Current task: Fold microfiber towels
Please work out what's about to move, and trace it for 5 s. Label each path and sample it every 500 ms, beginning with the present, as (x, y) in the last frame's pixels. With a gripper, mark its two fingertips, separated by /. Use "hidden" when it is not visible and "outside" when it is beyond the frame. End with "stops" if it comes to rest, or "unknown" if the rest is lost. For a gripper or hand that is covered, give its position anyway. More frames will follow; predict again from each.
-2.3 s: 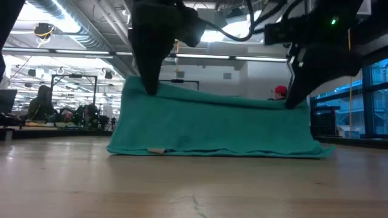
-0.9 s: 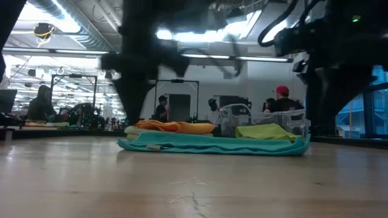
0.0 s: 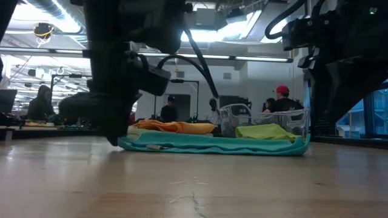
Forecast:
robot's left gripper: (124, 137)/(117, 145) (124, 136)/(117, 144) (123, 135)/(117, 142) (130, 137)/(126, 143) (125, 141)/(123, 144) (120, 141)/(119, 142) (126, 135)/(118, 144) (125, 138)/(117, 148) (123, 140)/(119, 145) (121, 143)/(121, 143) (121, 139)/(121, 139)
robot's right gripper: (331, 123)/(317, 117) (331, 122)/(316, 117) (329, 122)/(315, 117) (328, 122)/(314, 117) (328, 122)/(314, 117) (327, 121)/(314, 117) (327, 121)/(313, 117) (327, 121)/(313, 117) (325, 121)/(312, 117) (320, 119)/(304, 113) (312, 128)/(295, 121)

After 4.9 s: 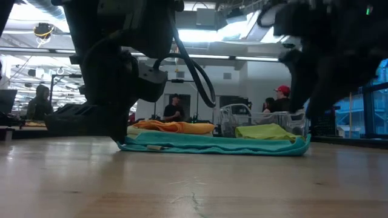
robot's left gripper: (121, 143)/(121, 143) (133, 124)/(133, 124) (129, 127)/(129, 127) (128, 127)/(128, 127) (128, 127)/(128, 127) (128, 127)/(128, 127) (128, 127)/(128, 127) (128, 127)/(128, 127) (127, 127)/(127, 127) (122, 130)/(122, 130) (118, 133)/(115, 135)
robot's right gripper: (307, 117)/(290, 112) (319, 140)/(303, 131) (304, 133)/(288, 126) (297, 139)/(286, 132) (295, 151)/(284, 142) (295, 151)/(287, 145) (293, 149)/(292, 148) (289, 133)/(289, 133) (298, 127)/(298, 127) (307, 131)/(307, 131) (315, 135)/(311, 132)

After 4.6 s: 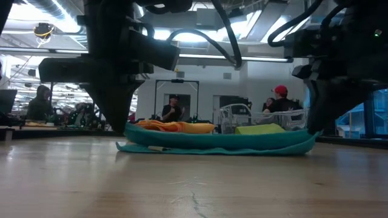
teal microfiber towel: (217, 142) (217, 145) (218, 145) (218, 145) (217, 146) (215, 149) (215, 149) (215, 149) (215, 149) (208, 150) (221, 154)
robot's left gripper: (121, 131)/(121, 131) (118, 133)/(113, 136) (105, 121)/(98, 125) (133, 102)/(132, 104) (55, 86)/(45, 90) (5, 76)/outside (33, 77)/(23, 81) (59, 80)/(54, 83) (77, 84)/(76, 88) (81, 84)/(81, 88) (87, 84)/(88, 87)
robot's right gripper: (311, 132)/(311, 132) (319, 136)/(314, 134) (326, 124)/(320, 123) (312, 85)/(307, 85) (284, 141)/(282, 139) (254, 128)/(252, 132) (215, 33)/(213, 39) (294, 113)/(293, 111) (284, 134)/(282, 132) (279, 159)/(277, 158) (289, 140)/(284, 144)

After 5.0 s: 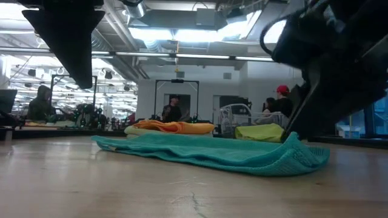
robot's left gripper: (87, 84)/(88, 87) (119, 82)/(126, 79) (241, 74)/(262, 60) (198, 109)/(217, 106) (234, 93)/(259, 80) (302, 64)/(350, 36) (274, 88)/(305, 88) (278, 120)/(306, 135) (277, 141)/(304, 166) (276, 142)/(303, 167) (275, 143)/(295, 160)
robot's right gripper: (289, 140)/(284, 144) (306, 98)/(296, 100) (364, 112)/(349, 112) (375, 113)/(339, 115) (375, 112)/(339, 114) (375, 112)/(338, 114) (374, 112)/(338, 114) (367, 104)/(328, 104) (366, 132)/(326, 128) (339, 175)/(305, 162) (323, 171)/(301, 162)

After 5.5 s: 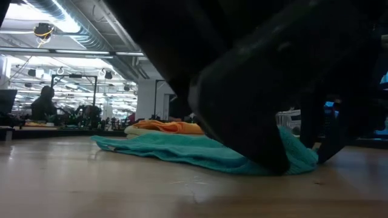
teal microfiber towel: (218, 153) (219, 150) (224, 127) (206, 121) (182, 121) (167, 124) (153, 128) (142, 137) (138, 142) stops
robot's left gripper: (281, 163)/(283, 165) (285, 162)/(285, 162) (318, 83)/(318, 83) (237, 57)/(237, 57) (180, 75)/(180, 75) (146, 80)/(146, 80) (125, 97)/(125, 97) (111, 110)/(111, 110) (105, 112)/(104, 123) (109, 92)/(110, 101) (93, 74)/(95, 81)
robot's right gripper: (318, 169)/(303, 163) (305, 162)/(304, 161) (303, 95)/(303, 95) (266, 63)/(266, 63) (219, 70)/(219, 70) (194, 81)/(194, 81) (183, 92)/(183, 92) (175, 112)/(174, 111) (175, 115)/(172, 109) (189, 89)/(185, 83) (262, 77)/(251, 78)

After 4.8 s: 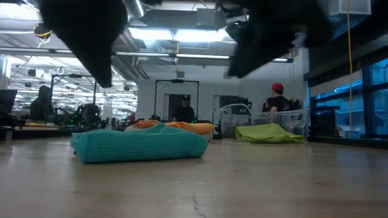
teal microfiber towel: (138, 144) (138, 144) (144, 140) (146, 144) stops
robot's left gripper: (106, 78)/(107, 85) (73, 57)/(79, 60) (92, 7)/(98, 3) (93, 8)/(99, 4) (94, 9)/(101, 6) (94, 9)/(101, 6) (89, 12)/(95, 8) (81, 15)/(79, 15) outside (106, 47)/(104, 44) (133, 74)/(135, 67)
robot's right gripper: (232, 77)/(224, 75) (201, 64)/(197, 67) (173, 151)/(175, 147) (161, 103)/(162, 104) (135, 141)/(137, 141) (113, 104)/(117, 106) (94, 113)/(100, 114) (206, 51)/(203, 57) (270, 29)/(259, 37) (277, 53)/(268, 55) (287, 66)/(281, 68)

